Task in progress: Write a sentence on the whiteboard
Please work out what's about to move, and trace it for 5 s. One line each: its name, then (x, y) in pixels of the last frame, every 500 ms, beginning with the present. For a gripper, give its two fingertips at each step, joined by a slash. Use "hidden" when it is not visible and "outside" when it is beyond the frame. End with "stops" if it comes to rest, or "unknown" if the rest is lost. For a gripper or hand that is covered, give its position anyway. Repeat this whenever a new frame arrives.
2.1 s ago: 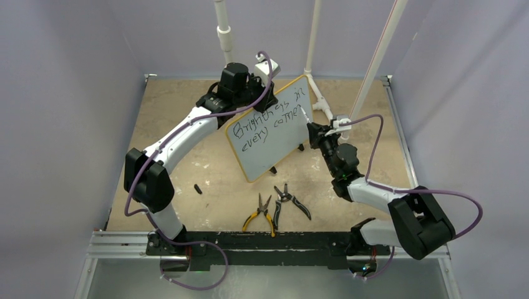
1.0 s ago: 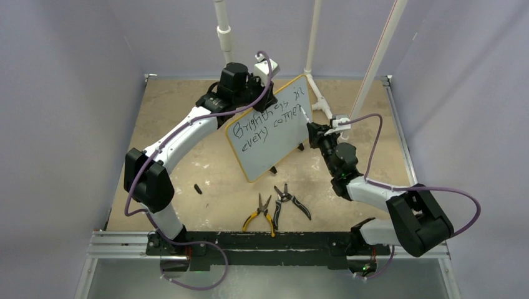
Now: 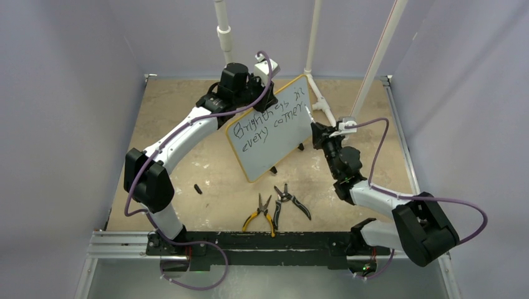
robot's left gripper: (275, 98)/(277, 100) (275, 98)/(277, 100) (275, 98)/(277, 100) (267, 91)/(278, 100) (227, 85)/(245, 90) (184, 147)/(201, 142) (185, 182)/(195, 176) (190, 190)/(197, 186) stops
robot's right gripper: (313, 122)/(315, 122) (311, 127)/(312, 127) (310, 127)/(312, 127) (323, 121)/(324, 121) (325, 117)/(326, 116) (314, 123)/(315, 122) (320, 123)/(322, 123) stops

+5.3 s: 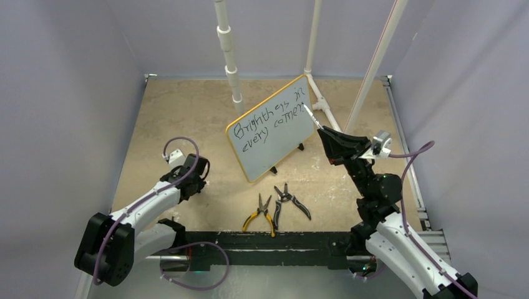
white marker pen: (317, 123) (298, 131) (280, 137) (285, 131) (288, 128) (288, 127) (288, 127) (288, 126) (288, 126) (282, 127) (273, 128)
black marker cap: (198, 189) (208, 156) (217, 125) (220, 124) (217, 126) (217, 126) (216, 125) (214, 126) (212, 131) (215, 115) (230, 102)
robot's left gripper: (194, 186)/(196, 184) (194, 170)/(196, 169) (188, 131)/(189, 131) (199, 135)/(205, 132) (209, 126)/(215, 124) (213, 122)/(218, 121) (213, 125)/(218, 124) (213, 121)/(217, 121) (212, 126)/(214, 126) (193, 101)/(195, 100) (224, 95)/(225, 94)
robot's right gripper: (319, 127)/(321, 126) (303, 130)/(304, 128) (284, 138)/(285, 137) (289, 133)/(290, 132) (292, 131)/(293, 130) (293, 130)/(294, 129) (293, 130)/(294, 129) (293, 129)/(294, 128) (292, 130)/(293, 129) (286, 132)/(287, 131) (279, 130)/(280, 129)

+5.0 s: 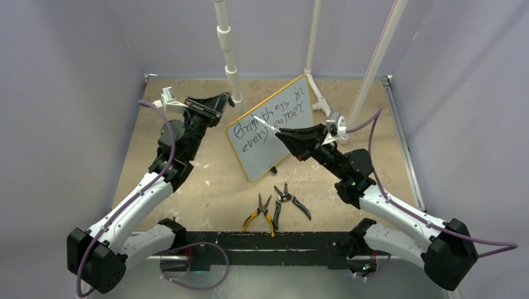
white marker pen: (273, 128) (271, 126) (270, 124) (269, 124) (269, 124) (269, 124) (269, 123) (269, 122) (268, 119) (266, 115) (263, 110)
black marker cap: (231, 101) (242, 103) (247, 104) (247, 104) (247, 104) (247, 104) (248, 104) (249, 104) (250, 103) (249, 101) (247, 96)
robot's left gripper: (226, 94)/(227, 93) (240, 95)/(241, 94) stops
robot's right gripper: (277, 131)/(278, 129) (274, 130)/(275, 128) (275, 126)/(276, 125) (273, 127)/(275, 126) (274, 126)/(275, 125) (274, 126)/(275, 125) (274, 125)/(275, 124) (274, 123)/(275, 123) (272, 119)/(273, 118) (268, 116)/(270, 115) (264, 111)/(265, 110)

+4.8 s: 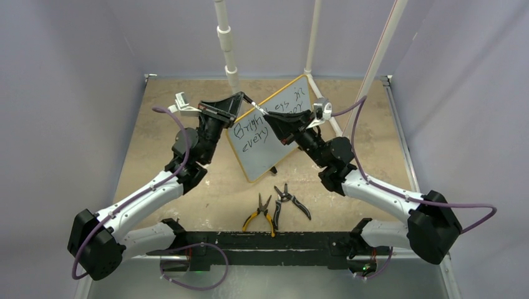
white marker pen: (264, 112) (263, 106) (264, 104) (271, 114) (271, 118) (269, 119) (265, 121) (262, 123) (259, 124) (259, 111) (262, 101)
black marker cap: (247, 99) (246, 91) (248, 88) (254, 100) (254, 106) (253, 107) (247, 109) (244, 111) (241, 112) (242, 98) (246, 86)
robot's left gripper: (244, 95)/(244, 94) (259, 115)/(260, 115) (253, 110)/(259, 110) (246, 95)/(262, 99) (248, 98)/(259, 100) (253, 98)/(256, 98) (251, 104)/(253, 104) (247, 108)/(249, 109) (246, 109)/(248, 110) (244, 110)/(246, 110) (271, 154)/(271, 154)
robot's right gripper: (266, 113)/(267, 112) (263, 105)/(264, 104) (269, 102)/(270, 102) (276, 118)/(277, 117) (275, 122)/(276, 120) (274, 122)/(274, 120) (269, 122)/(270, 121) (265, 123)/(266, 122) (263, 123)/(264, 122) (261, 122)/(262, 121) (264, 104)/(265, 103)

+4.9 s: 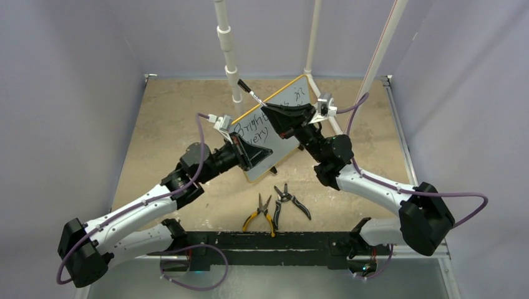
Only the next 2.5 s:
white marker pen: (260, 101) (269, 102) (300, 121) (299, 166) (296, 174) (294, 180)
black marker cap: (244, 86) (255, 85) (291, 107) (290, 158) (289, 163) (288, 167)
robot's left gripper: (271, 149)/(271, 149) (264, 141)/(272, 145) (235, 85)/(250, 89) (202, 96)/(220, 96) (195, 108)/(215, 109) (183, 115)/(205, 113)
robot's right gripper: (263, 106)/(264, 105) (273, 106)/(274, 105) (304, 125)/(305, 125) (301, 166)/(302, 166) (295, 172)/(308, 174) (311, 134)/(331, 137)

